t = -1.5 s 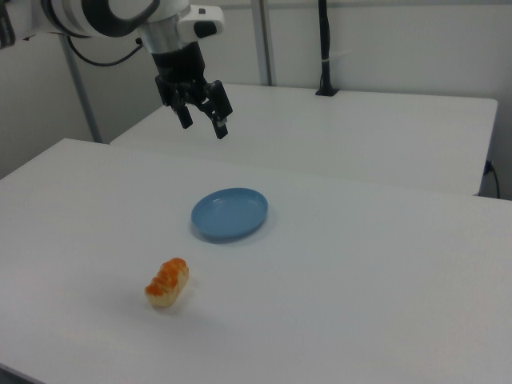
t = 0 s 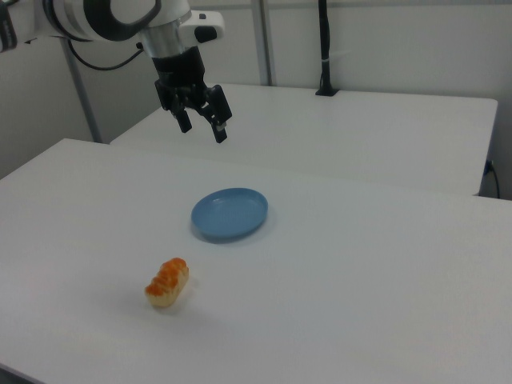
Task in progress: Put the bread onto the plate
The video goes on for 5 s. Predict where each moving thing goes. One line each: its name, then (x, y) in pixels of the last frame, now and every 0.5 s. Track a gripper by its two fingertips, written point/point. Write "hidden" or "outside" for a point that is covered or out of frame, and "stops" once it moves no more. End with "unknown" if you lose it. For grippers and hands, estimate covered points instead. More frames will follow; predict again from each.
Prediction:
orange-topped bread: (167, 282) (167, 282) (167, 282) (167, 282) (167, 282) (167, 282) (168, 281) (178, 252) (201, 217) (225, 200) (238, 211)
gripper: (221, 140)/(189, 132) (221, 140)/(189, 132) (220, 140)/(187, 132) (216, 144)/(182, 137) (187, 206)/(145, 205) (187, 260)/(150, 256) (176, 284)/(144, 276) (175, 280)/(159, 276) (212, 212)/(197, 207) (240, 206)/(227, 200) (247, 215)/(231, 207)

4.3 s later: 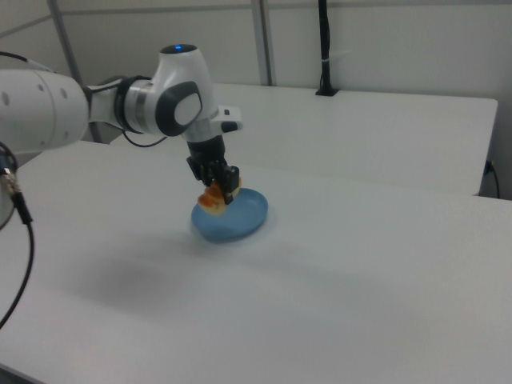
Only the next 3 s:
orange-topped bread: (219, 195) (232, 206) (242, 213) stops
gripper: (230, 203)/(216, 198) (244, 210)/(231, 204) (247, 218)/(225, 207) (251, 192)/(229, 179) (214, 153)/(193, 140) (207, 140)/(179, 130) (211, 142)/(176, 137)

